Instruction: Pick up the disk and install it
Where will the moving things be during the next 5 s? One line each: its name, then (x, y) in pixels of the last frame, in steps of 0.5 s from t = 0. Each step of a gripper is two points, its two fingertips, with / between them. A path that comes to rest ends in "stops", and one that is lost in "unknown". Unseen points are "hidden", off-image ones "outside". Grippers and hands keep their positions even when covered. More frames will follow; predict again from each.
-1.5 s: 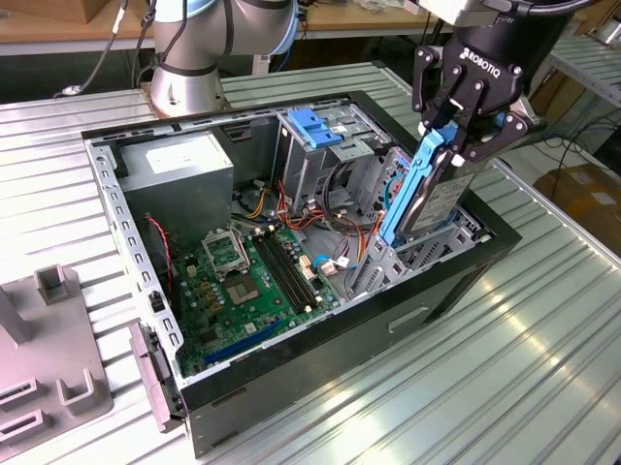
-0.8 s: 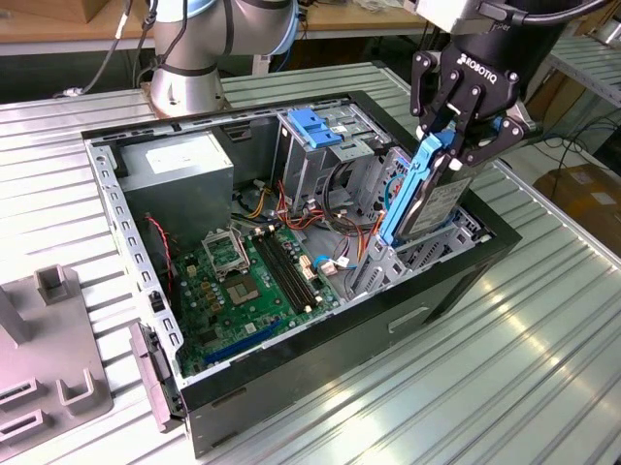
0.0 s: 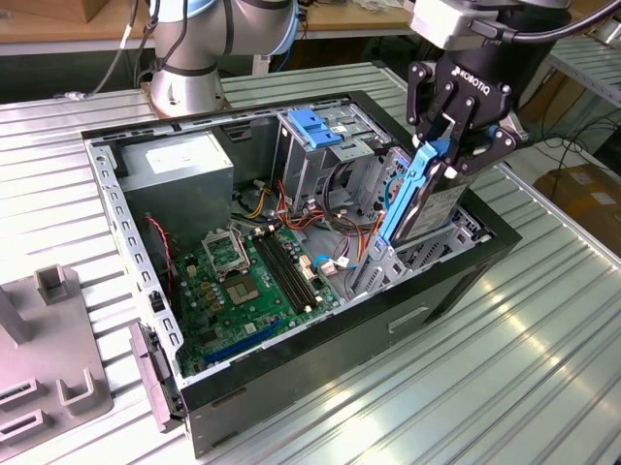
hard disk in blue caddy: (434, 193) (432, 195) (431, 198) (430, 201) (430, 201) (430, 201) (429, 202) (429, 204) (428, 204) stops
gripper: (421, 170)/(438, 186) (419, 174)/(436, 190) (417, 178)/(434, 194) (417, 178)/(433, 194) (417, 179)/(433, 195) (417, 179)/(433, 195) (416, 180)/(432, 196) (415, 181)/(432, 197) (415, 182)/(431, 198) (413, 184)/(429, 201) (412, 187)/(428, 203)

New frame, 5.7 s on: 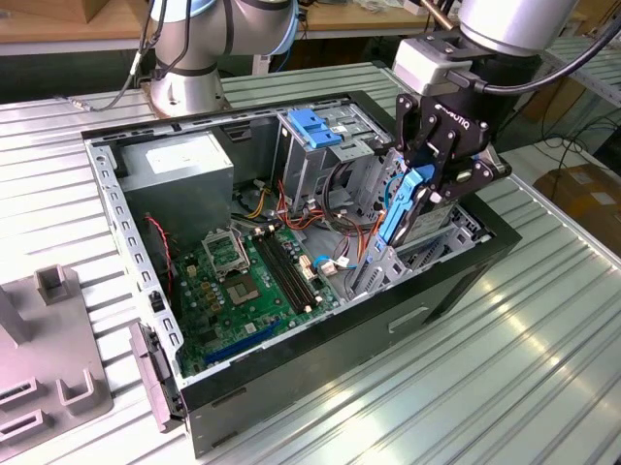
hard disk in blue caddy: (424, 212) (422, 215) (421, 219) (419, 222) (417, 225) (416, 228) (414, 231) (414, 231) (413, 232) stops
gripper: (410, 192)/(425, 207) (408, 194)/(424, 210) (406, 198)/(422, 213) (404, 201)/(419, 217) (402, 206)/(416, 222) (400, 209)/(415, 225) (399, 212)/(413, 227) stops

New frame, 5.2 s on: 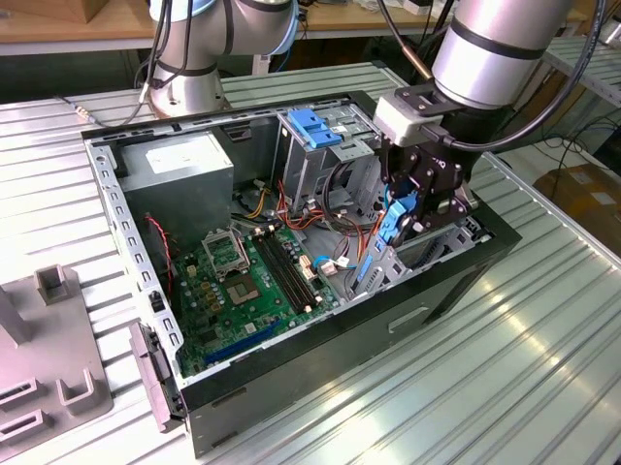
hard disk in blue caddy: (410, 237) (405, 246) (399, 259) stops
gripper: (396, 217)/(410, 232) (396, 217)/(410, 233) (393, 213)/(413, 236) (393, 213)/(413, 236) (393, 213)/(413, 236) (397, 220)/(408, 232) (402, 225)/(403, 226) (404, 225)/(404, 225) (404, 225)/(404, 225) (404, 225)/(404, 225) (409, 223)/(409, 223)

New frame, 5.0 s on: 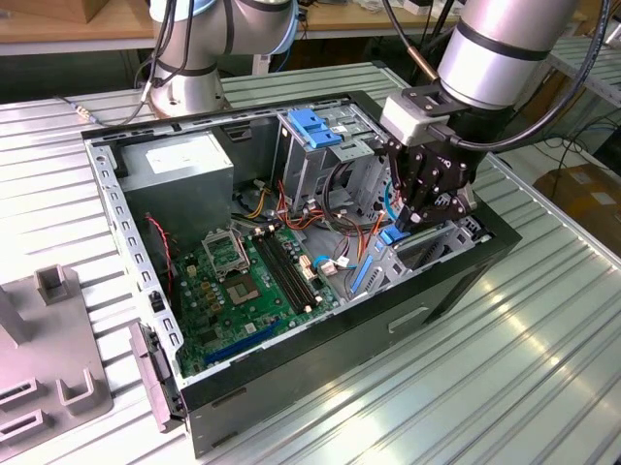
gripper: (409, 223)/(409, 223) (413, 221)/(414, 221) (414, 221)/(414, 221) (415, 219)/(416, 219) (419, 216)/(419, 216) (425, 214)/(425, 214) (429, 212)/(429, 212) (430, 211)/(430, 211) (430, 210)/(431, 210) (432, 209)/(433, 210) (437, 207)/(437, 208)

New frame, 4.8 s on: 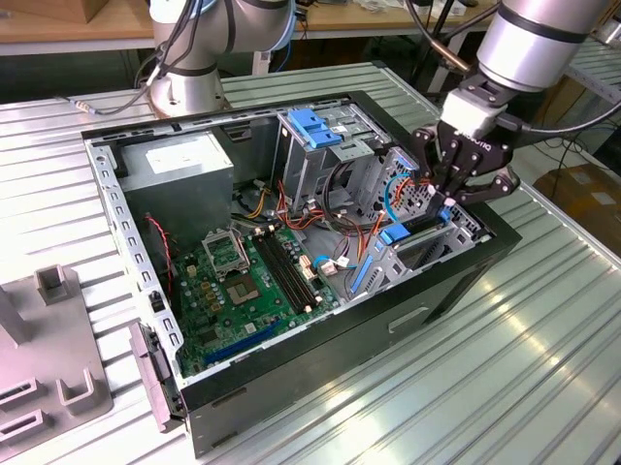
gripper: (435, 208)/(435, 209) (438, 206)/(438, 207) (441, 203)/(441, 204) (443, 201)/(443, 201) (443, 199)/(444, 199) (444, 199)/(444, 199) (445, 195)/(445, 196) (443, 191)/(443, 191) (442, 187)/(442, 187) stops

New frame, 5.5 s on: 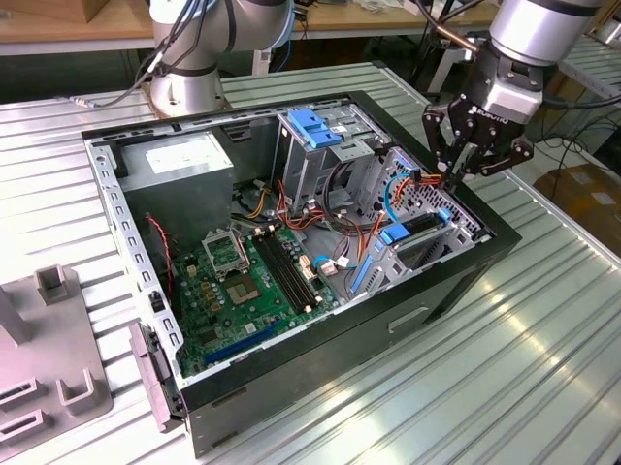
gripper: (444, 182)/(450, 184) (442, 181)/(453, 184) (444, 179)/(455, 183) (447, 176)/(458, 180) (450, 174)/(461, 178) (449, 170)/(460, 173) (447, 169)/(458, 172) (446, 170)/(457, 172) (447, 169)/(458, 170) stops

